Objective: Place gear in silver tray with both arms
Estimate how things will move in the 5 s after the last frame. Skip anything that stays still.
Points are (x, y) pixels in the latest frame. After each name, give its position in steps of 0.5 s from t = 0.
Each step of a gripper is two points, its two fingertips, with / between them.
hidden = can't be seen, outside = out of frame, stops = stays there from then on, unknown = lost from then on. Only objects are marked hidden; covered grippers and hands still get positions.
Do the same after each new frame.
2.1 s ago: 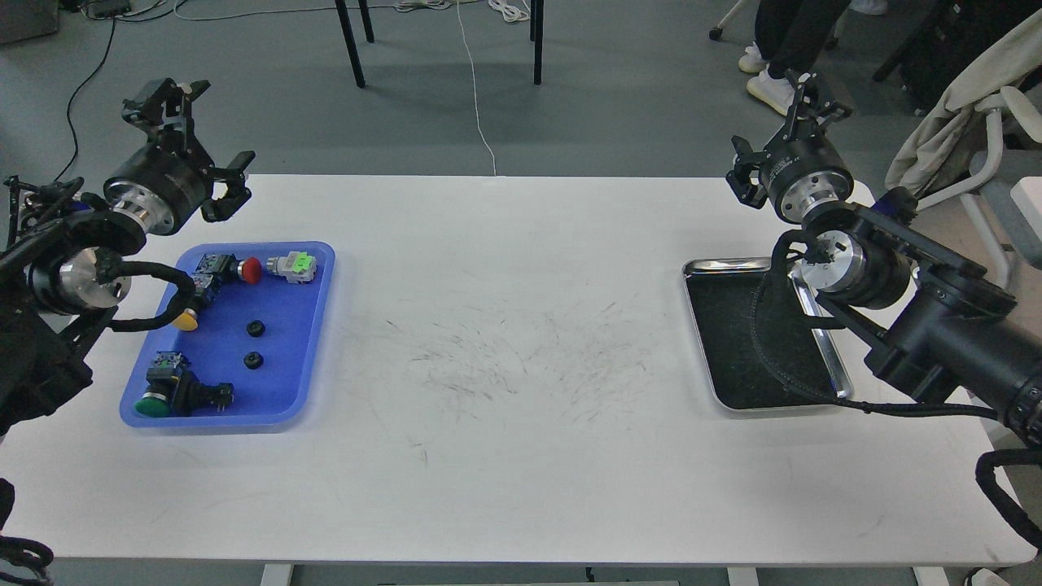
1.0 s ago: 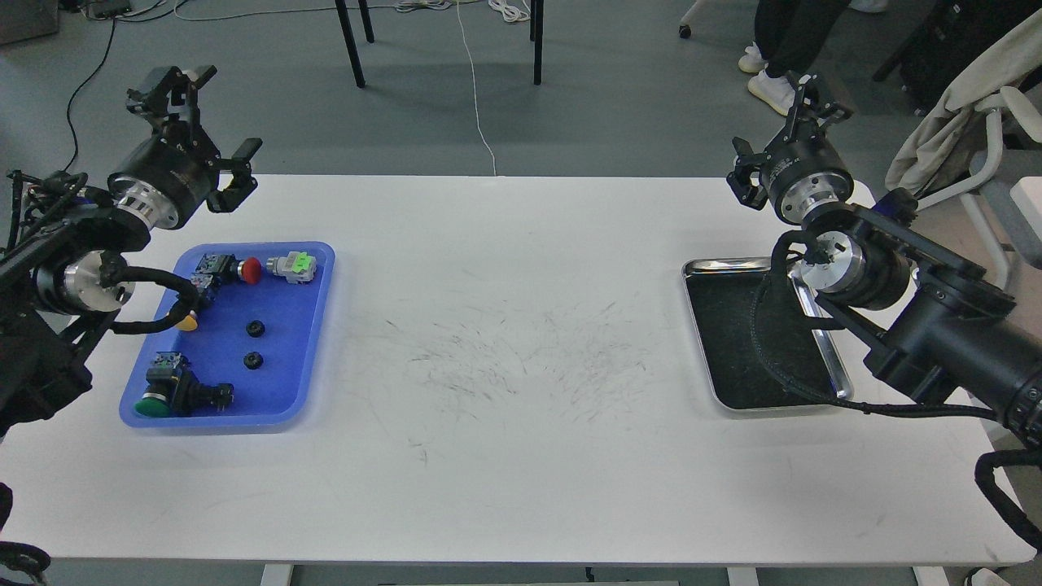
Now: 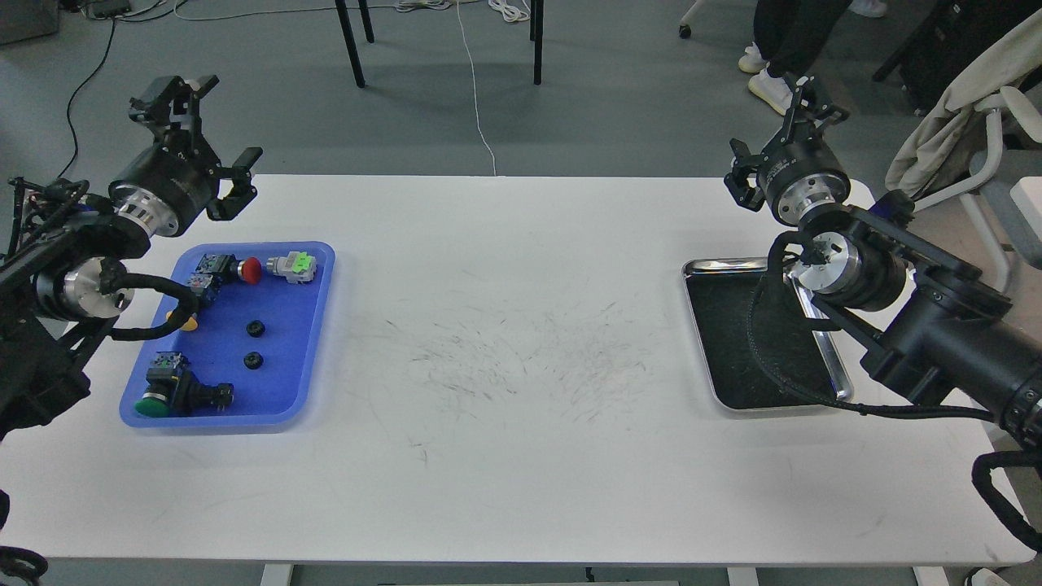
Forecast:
robot's left gripper: (214, 82)/(258, 147) (227, 87)/(266, 152) (246, 100)/(275, 165) (233, 91)/(266, 156) (176, 66)/(225, 130) (195, 99)/(233, 163) (297, 136)/(277, 191) (308, 158)/(264, 189) (333, 188)/(287, 200) (325, 267)/(279, 236) (297, 289)/(253, 253)

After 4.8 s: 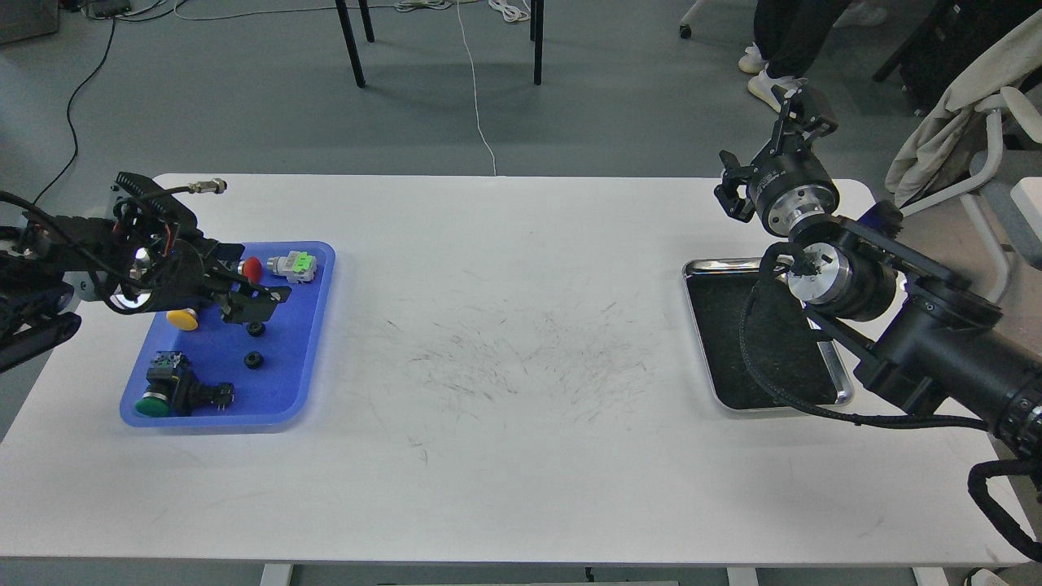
robot's left gripper: (288, 295)/(245, 258) (310, 209)/(261, 204) (143, 40)/(125, 87) (91, 58)/(97, 117) (250, 237)/(205, 249) (254, 302)/(204, 283) (284, 325)/(244, 300) (265, 325)/(222, 299) (268, 320)/(223, 295) (270, 326)/(234, 306) (275, 324)/(243, 307)
robot's right gripper: (779, 90)/(730, 149) (778, 95)/(729, 154) (776, 97)/(727, 155) (765, 103)/(717, 161) (760, 105)/(712, 162) (763, 101)/(716, 159) (769, 101)/(722, 160) stops

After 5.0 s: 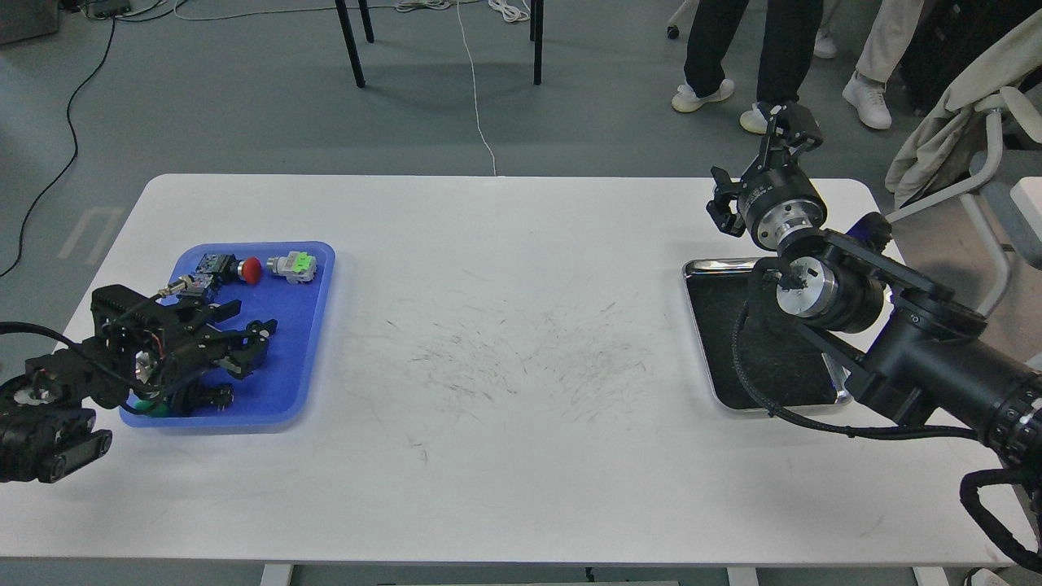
robot's left gripper: (275, 323)/(243, 307) (274, 326)/(242, 310) (270, 324)/(248, 314) (271, 325)/(250, 316) (262, 325)/(234, 317) (269, 308)/(222, 298) (277, 322)/(233, 314) (270, 322)/(230, 314) (273, 324)/(244, 318) (269, 324)/(249, 320) (259, 316)/(242, 313)

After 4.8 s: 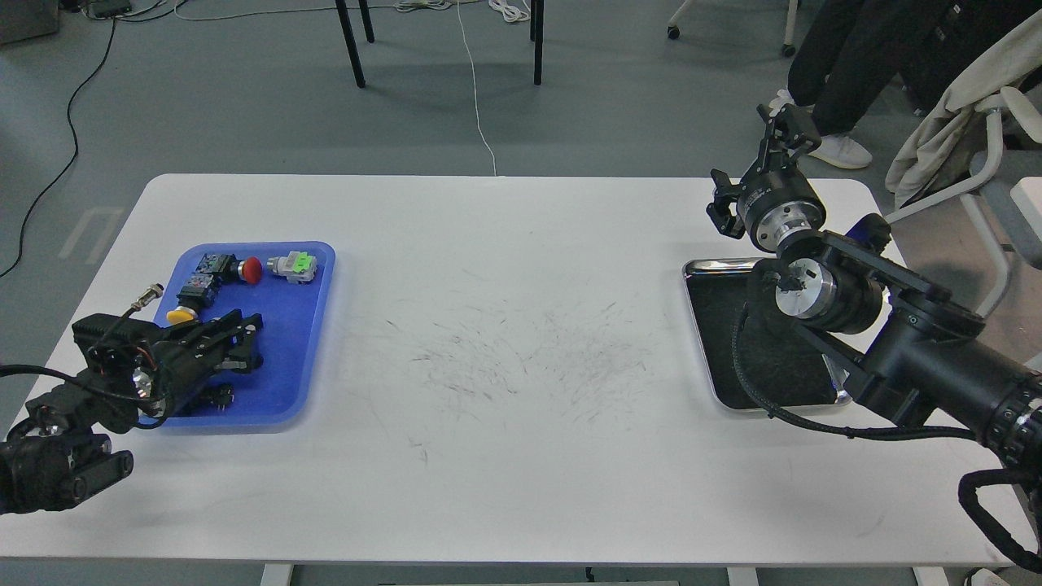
small black gear: (247, 322) (247, 323) (246, 324) (247, 323) (233, 290) (335, 258) (467, 253) (566, 314) (561, 335) (560, 336) (571, 342)
robot's left gripper: (262, 318)/(244, 314) (262, 318)/(236, 314) (270, 321)/(238, 316) (257, 320)/(251, 319) (244, 307)/(239, 306) (268, 195)/(263, 194) (475, 254)/(470, 251) (578, 315)/(574, 310) (566, 342)/(562, 339) (558, 340)/(553, 336) (577, 343)/(571, 338)
robot's right gripper: (766, 109)/(722, 168) (763, 107)/(721, 166) (763, 107)/(720, 166) (762, 107)/(720, 167) (763, 108)/(721, 167) (766, 104)/(723, 163) (767, 86)/(730, 149) (773, 74)/(740, 140) (763, 76)/(737, 142) stops

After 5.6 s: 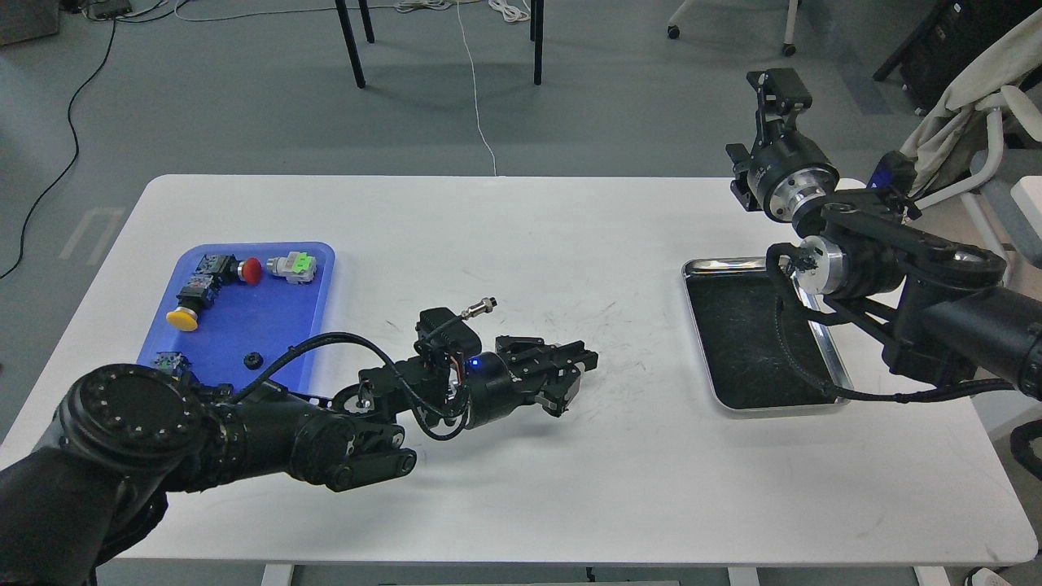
small black gear: (586, 355) (600, 357) (612, 358) stops
robot's left gripper: (597, 360)/(584, 350) (601, 362)/(578, 346) (605, 261)/(572, 254) (376, 101)/(350, 134) (249, 68)/(251, 123) (208, 76)/(221, 135) (205, 73)/(242, 135) (215, 76)/(255, 137) (205, 76)/(247, 137) (203, 80)/(245, 141) (202, 84)/(243, 145)
robot's right gripper: (757, 76)/(736, 142) (754, 74)/(735, 140) (752, 83)/(740, 151) (695, 107)/(719, 167) (641, 112)/(696, 137) (571, 187)/(631, 166) (576, 287)/(613, 236) (607, 363)/(632, 313) (606, 374)/(626, 331) (606, 377)/(624, 339) (608, 375)/(620, 350)

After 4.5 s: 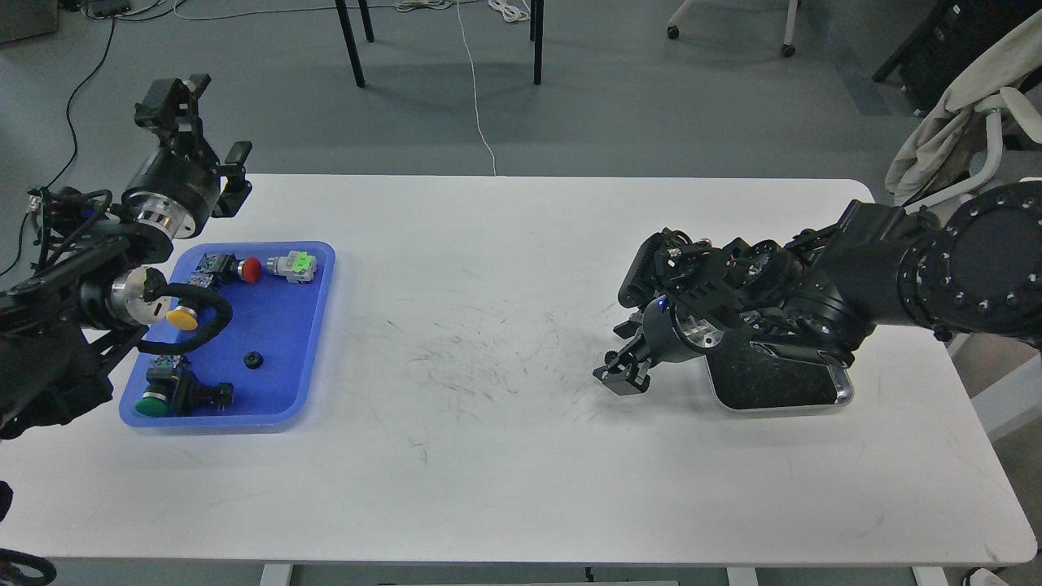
small black gear: (612, 358) (612, 358) (612, 354) (671, 297) (732, 352) (734, 348) (726, 350) (753, 331) (773, 314) stops
robot's left gripper: (203, 80)/(245, 141) (202, 84)/(243, 145) (199, 87)/(241, 147) (198, 93)/(239, 152) (201, 94)/(242, 153) (200, 91)/(241, 151) (196, 91)/(237, 151) (148, 76)/(191, 141) (223, 91)/(225, 153) (301, 189)/(267, 217) (319, 279)/(273, 269)
robot's right gripper: (606, 377)/(624, 340) (608, 376)/(619, 351) (612, 366)/(614, 362) (653, 300)/(653, 299) (775, 281)/(776, 280) (764, 296)/(777, 285) (755, 292)/(778, 272) (714, 210)/(754, 191) (707, 111)/(752, 121) outside/(798, 57) outside/(788, 57)

